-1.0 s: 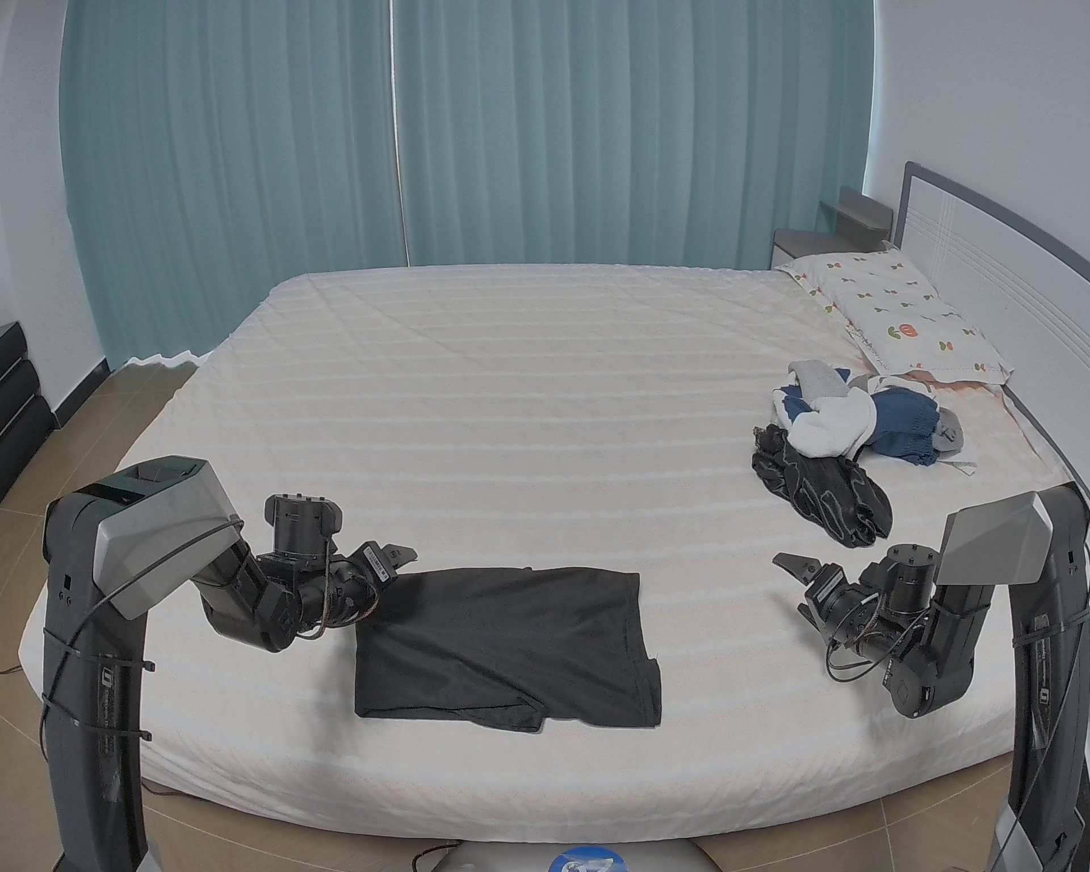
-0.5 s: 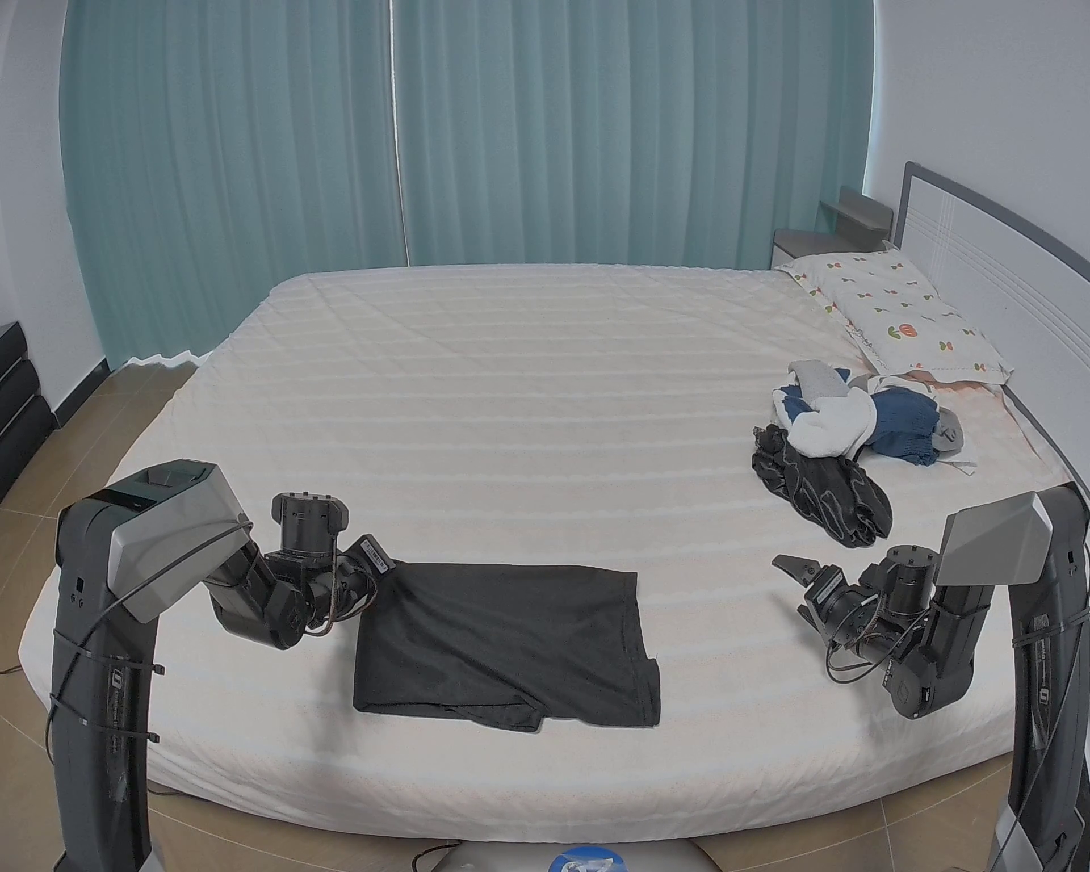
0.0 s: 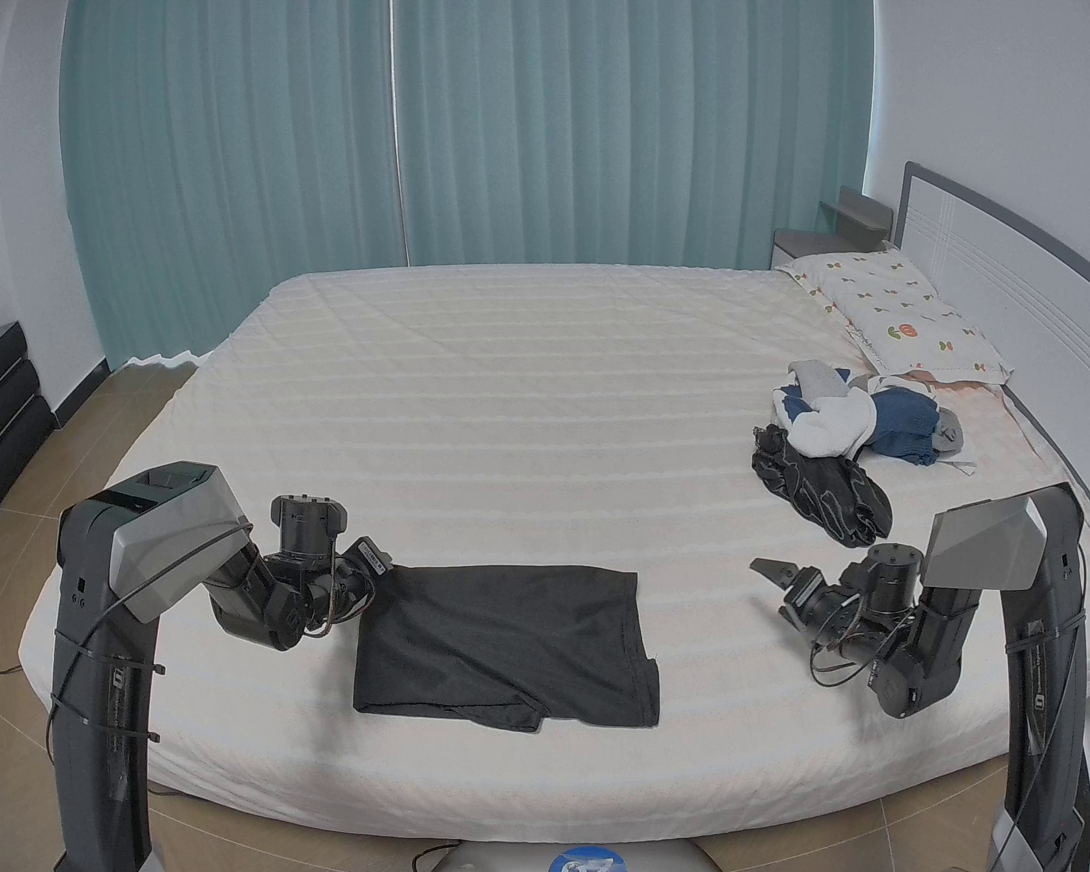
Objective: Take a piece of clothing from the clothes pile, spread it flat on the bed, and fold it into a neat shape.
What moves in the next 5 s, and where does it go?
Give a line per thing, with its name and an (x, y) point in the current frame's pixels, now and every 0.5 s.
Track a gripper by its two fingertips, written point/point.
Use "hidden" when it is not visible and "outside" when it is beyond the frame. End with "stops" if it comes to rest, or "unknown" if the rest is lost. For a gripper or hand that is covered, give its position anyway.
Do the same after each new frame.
robot's left gripper: (369, 576)/(388, 559) (355, 587)/(395, 536) (354, 584)/(393, 532) (354, 582)/(393, 531) (355, 581)/(394, 530) (350, 579)/(383, 522) (308, 531)/(341, 468) (201, 455)/(246, 394) (81, 491)/(127, 455) outside/(52, 634) outside/(49, 694)
robot's right gripper: (757, 559)/(783, 604) (643, 561)/(689, 597) (594, 550)/(644, 581) (624, 558)/(627, 560) (631, 554)/(637, 558) (663, 520)/(710, 556) (789, 494)/(836, 535) (930, 449)/(970, 485) (1019, 606)/(1056, 590) (1079, 687)/outside (1051, 741)/outside

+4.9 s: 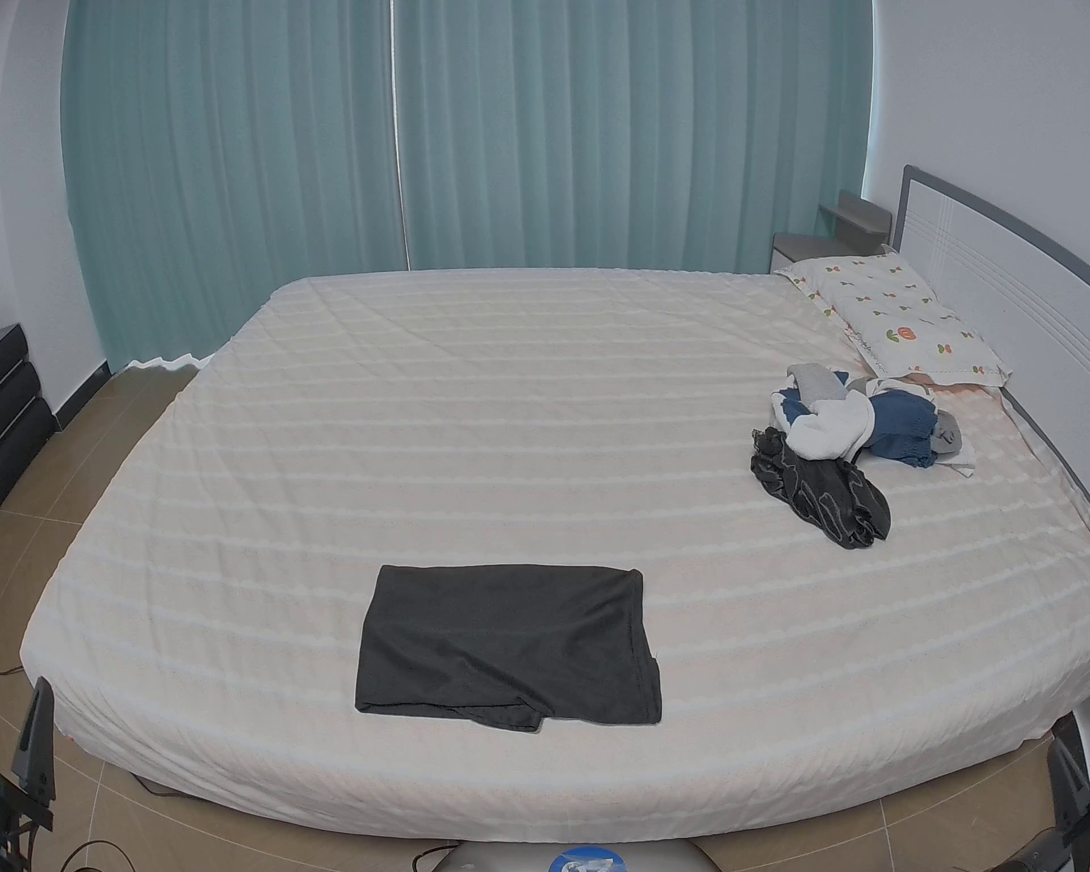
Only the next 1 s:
robot's left gripper: outside/(43, 678) outside/(58, 710) (29, 712)/(109, 751)
robot's right gripper: (1060, 734)/outside (1021, 745)/outside (1024, 735)/(1082, 698)

